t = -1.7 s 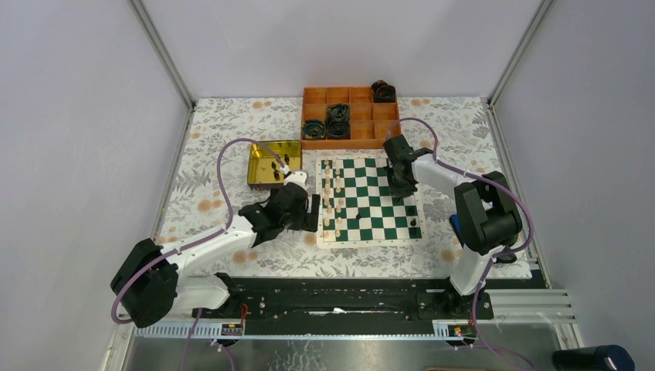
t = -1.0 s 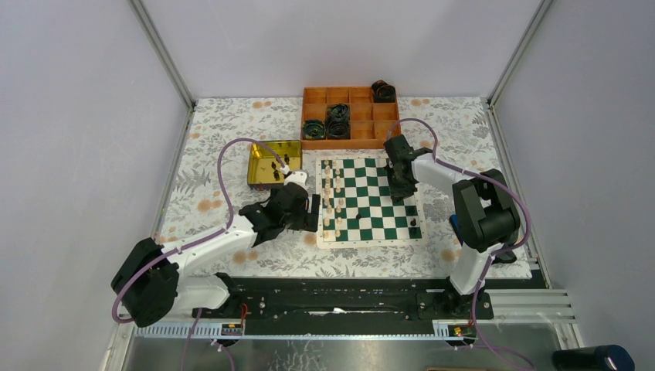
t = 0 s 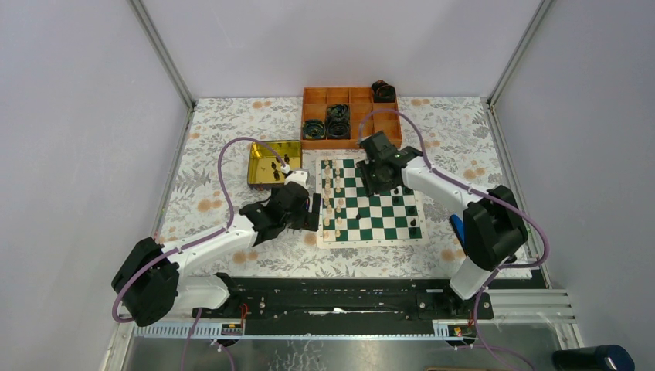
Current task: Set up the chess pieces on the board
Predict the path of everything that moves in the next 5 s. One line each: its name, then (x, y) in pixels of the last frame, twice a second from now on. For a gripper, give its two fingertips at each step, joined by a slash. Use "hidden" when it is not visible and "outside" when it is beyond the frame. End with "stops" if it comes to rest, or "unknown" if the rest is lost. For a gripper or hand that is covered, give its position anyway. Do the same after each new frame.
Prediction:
black chess pawn: (358, 215) (358, 215) (358, 215) (358, 215) (358, 215) hidden (399, 212) stops
right gripper: (369, 195)/(385, 192) (355, 207)/(370, 204) (353, 215)/(366, 212) (355, 216)/(363, 214) (355, 216)/(362, 214) (368, 209)/(375, 207) (387, 212)/(394, 211) (396, 213)/(403, 212) stops

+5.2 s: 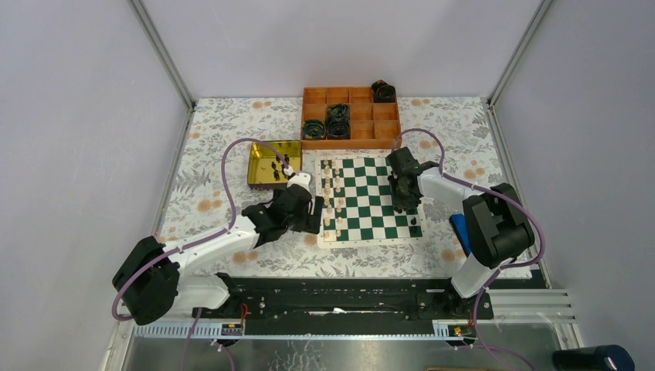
left gripper: (317, 205)/(314, 228) (317, 206)/(313, 229) (306, 165)/(307, 186) (285, 166)/(293, 172) (268, 166)/(281, 160) (268, 162)/(283, 158) (267, 165)/(281, 161) (268, 165)/(278, 163) stops
right gripper: (395, 211)/(406, 210) (393, 203)/(408, 201) (393, 185)/(410, 183) (391, 183)/(408, 181) (389, 181)/(406, 179) (388, 180)/(405, 178) (387, 181)/(405, 179) (387, 181)/(404, 179) (387, 181)/(404, 179) (387, 179)/(405, 177) (395, 174)/(412, 174)

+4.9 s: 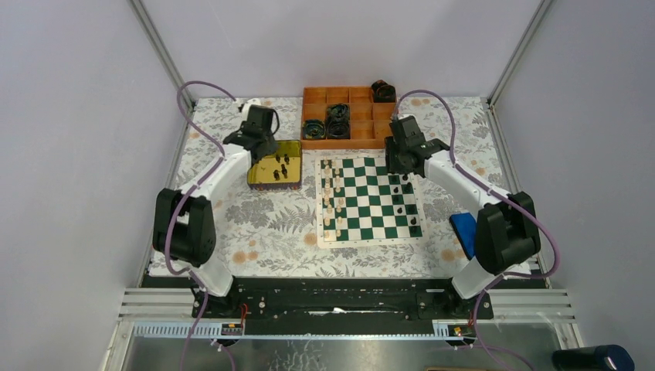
left gripper: (263, 157)/(270, 155) (318, 186)/(325, 183) (373, 216)/(379, 212) (381, 217)/(387, 213) (389, 217)/(395, 213) (395, 218)/(401, 214) (396, 222)/(402, 218) stops
right gripper: (391, 174)/(408, 173) (417, 172)/(434, 176) (444, 170)/(459, 179) (447, 169)/(462, 179) stops

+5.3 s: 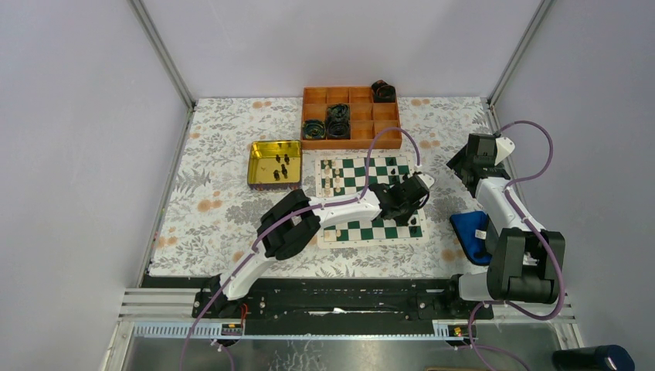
left gripper: (398, 223)/(404, 219) (397, 224)/(406, 218) (396, 223)/(408, 215) (390, 216)/(404, 210) (383, 207)/(398, 202) (322, 159)/(336, 157) (279, 154)/(295, 148) (271, 155)/(285, 148) (272, 158)/(287, 152) stops

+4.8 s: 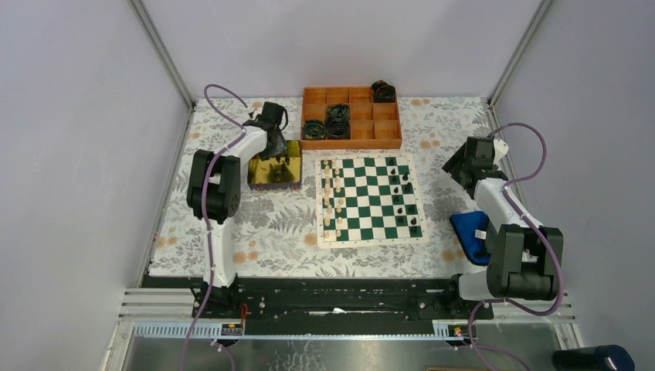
left gripper: (272, 159)/(285, 155) (274, 158)/(281, 156) (273, 159)/(280, 157) (266, 157)/(273, 155) (296, 166)/(304, 163) (343, 205)/(350, 202) (375, 233)/(381, 230) (391, 239)/(397, 235) (398, 238)/(404, 234) stops
right gripper: (445, 168)/(461, 180) (445, 168)/(461, 180) (445, 168)/(461, 180) (446, 166)/(461, 178) (446, 165)/(461, 177) (446, 165)/(461, 177) (452, 160)/(466, 173) (460, 156)/(474, 169) stops

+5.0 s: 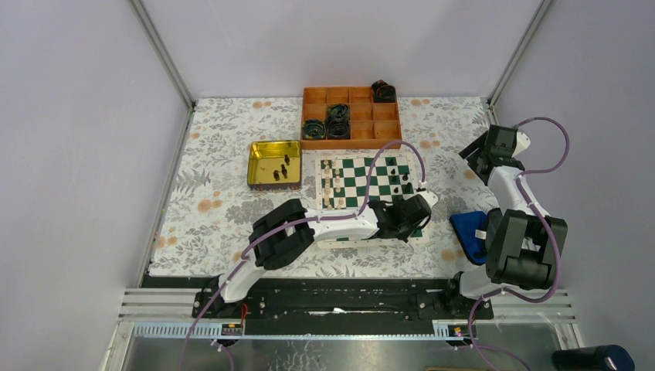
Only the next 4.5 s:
left gripper: (400, 236)/(406, 232) (400, 236)/(406, 232) (398, 237)/(408, 231) (396, 228)/(409, 218) (310, 169)/(324, 164) (283, 162)/(297, 156) (280, 164)/(294, 158) stops

